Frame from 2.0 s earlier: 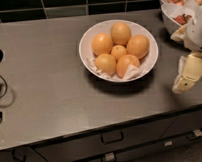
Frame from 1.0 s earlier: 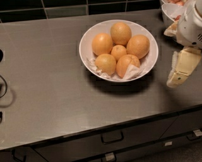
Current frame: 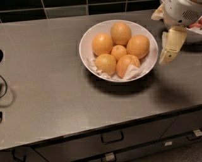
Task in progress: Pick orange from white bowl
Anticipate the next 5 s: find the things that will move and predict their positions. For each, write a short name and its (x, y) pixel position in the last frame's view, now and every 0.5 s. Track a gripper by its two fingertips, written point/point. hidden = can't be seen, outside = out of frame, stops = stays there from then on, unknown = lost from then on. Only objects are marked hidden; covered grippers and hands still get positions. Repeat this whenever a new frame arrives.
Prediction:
robot gripper: (152, 18)/(163, 64) (149, 16)/(159, 60) (143, 16)/(154, 56) (137, 22)/(147, 54) (135, 25)/(144, 54) (136, 26)/(145, 55) (140, 30)/(147, 58) (139, 32)/(147, 59) (137, 31)/(145, 58) (136, 31)/(144, 57) (135, 32)/(143, 56)

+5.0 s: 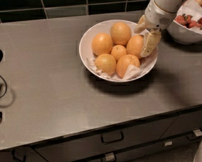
robot gripper: (135, 32)/(143, 56) (135, 34)/(143, 57) (135, 35)/(142, 58) (133, 35)/(141, 58) (132, 28)/(140, 54) (128, 20)/(139, 49) (127, 16)/(140, 51) (128, 12)/(142, 53) (129, 13)/(143, 54) (132, 23)/(141, 53) (131, 29)/(139, 53)

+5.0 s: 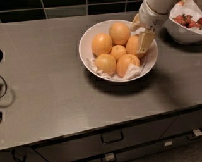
robot gripper: (131, 29)/(139, 53) (131, 30)/(139, 54) (132, 32)/(139, 56) (133, 34)/(140, 58) (134, 36)/(142, 60) (133, 37)/(142, 61) (131, 36)/(141, 60) (130, 35)/(140, 59) (130, 35)/(140, 59) (130, 35)/(139, 59) (131, 33)/(139, 58)

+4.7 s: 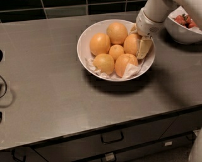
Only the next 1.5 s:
large orange: (135, 45) (135, 44) (137, 36) (139, 29)
robot gripper: (130, 34)/(139, 59) (131, 33)/(139, 57) (132, 25)/(141, 51) (133, 18)/(143, 44)

